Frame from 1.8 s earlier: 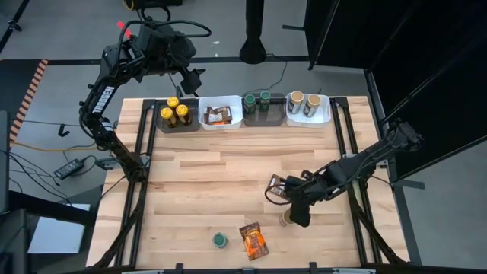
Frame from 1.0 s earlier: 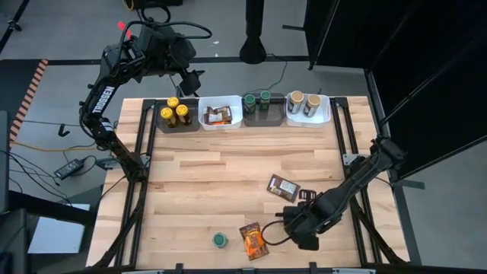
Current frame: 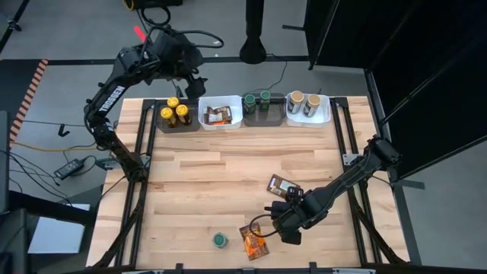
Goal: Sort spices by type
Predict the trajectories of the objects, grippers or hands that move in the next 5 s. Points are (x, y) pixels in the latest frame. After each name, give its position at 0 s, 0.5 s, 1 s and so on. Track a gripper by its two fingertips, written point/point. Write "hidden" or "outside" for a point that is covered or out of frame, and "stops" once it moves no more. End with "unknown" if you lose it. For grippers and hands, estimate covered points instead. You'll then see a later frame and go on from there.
robot's right gripper: (284, 228)/(286, 207) (287, 224)/(290, 204) (286, 219)/(289, 204) (294, 185)/(299, 171) (316, 121)/(328, 111) (307, 110)/(318, 101) (307, 115)/(318, 107) (306, 113)/(317, 105) (314, 116)/(326, 108) (314, 115)/(326, 110) (313, 118)/(324, 113)

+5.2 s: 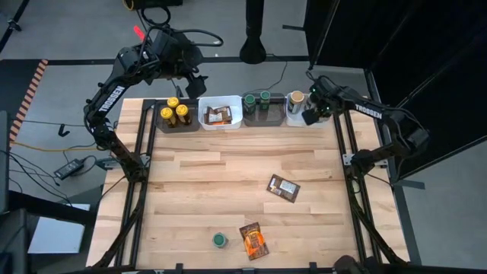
brown spice packet with white label: (283, 188) (283, 188) (283, 188) (283, 188) (283, 188) (283, 188) (283, 188) (284, 188) (282, 181) (277, 170) hidden
robot's left gripper: (198, 58)/(207, 76) (197, 56)/(207, 74) (195, 55)/(205, 72) (195, 55)/(205, 72) (195, 55)/(205, 72) (195, 55)/(205, 73) (195, 55)/(205, 73) (194, 57)/(204, 75) (194, 57)/(204, 75) (192, 57)/(202, 74) (187, 54)/(197, 72)
robot's right gripper: (313, 117)/(324, 112) (313, 116)/(324, 112) (310, 116)/(326, 111) (314, 106)/(327, 102) (316, 104)/(330, 99) (288, 125)/(297, 115) (276, 183)/(281, 170) (272, 196)/(278, 179) (277, 182)/(281, 176) (252, 149)/(253, 147) (221, 102)/(222, 101)

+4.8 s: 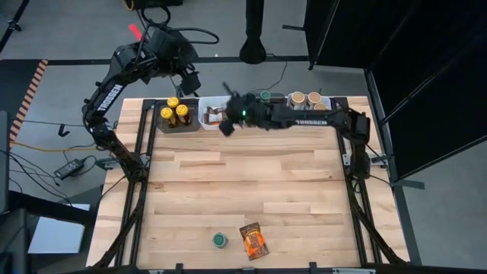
orange spice packet: (254, 241) (254, 241) (254, 241) (254, 241) (254, 241) (254, 241) (253, 242) (253, 236) (255, 217) (248, 180) (229, 125)
robot's left gripper: (187, 54)/(198, 72) (186, 54)/(197, 72) (184, 55)/(194, 74) (183, 53)/(193, 72) (184, 52)/(195, 70) (184, 51)/(195, 70) (184, 51)/(195, 70) (184, 51)/(195, 70) (184, 51)/(195, 70) (185, 49)/(196, 68) (172, 41)/(186, 59)
robot's right gripper: (226, 112)/(227, 110) (216, 99)/(220, 96) (219, 118)/(222, 110) (259, 199)/(258, 187) (259, 246)/(255, 230) (261, 251)/(256, 234) (260, 255)/(254, 239) (258, 258)/(252, 243) (254, 228)/(255, 220) (250, 186)/(250, 185) (223, 125)/(224, 124)

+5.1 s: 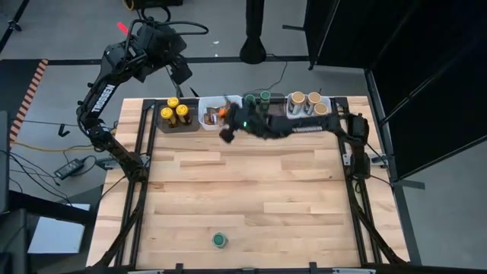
orange spice packet: (225, 113) (228, 103) (219, 112) stops
robot's right gripper: (224, 116)/(225, 115) (226, 103)/(228, 102) (218, 102)/(221, 98) (215, 141)/(216, 132) (224, 204)/(216, 190) (223, 244)/(209, 228) (221, 256)/(208, 240) (219, 249)/(211, 236) (216, 242)/(210, 231) (222, 200)/(221, 189) (233, 134)/(236, 124)

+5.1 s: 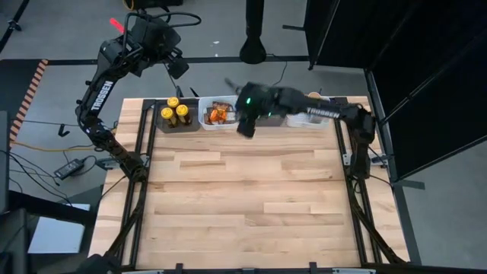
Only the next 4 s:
robot's left gripper: (165, 36)/(180, 53) (168, 38)/(183, 53) (181, 43)/(196, 57) (191, 48)/(203, 63) (197, 80)/(200, 99) (190, 128)/(188, 145) (195, 145)/(194, 160) stops
robot's right gripper: (238, 123)/(242, 113) (266, 103)/(273, 96) (269, 108)/(275, 102) (265, 105)/(273, 96) (320, 137)/(320, 124) (323, 150)/(317, 137) (302, 158)/(300, 146) (299, 163)/(298, 151) (299, 163)/(298, 151)

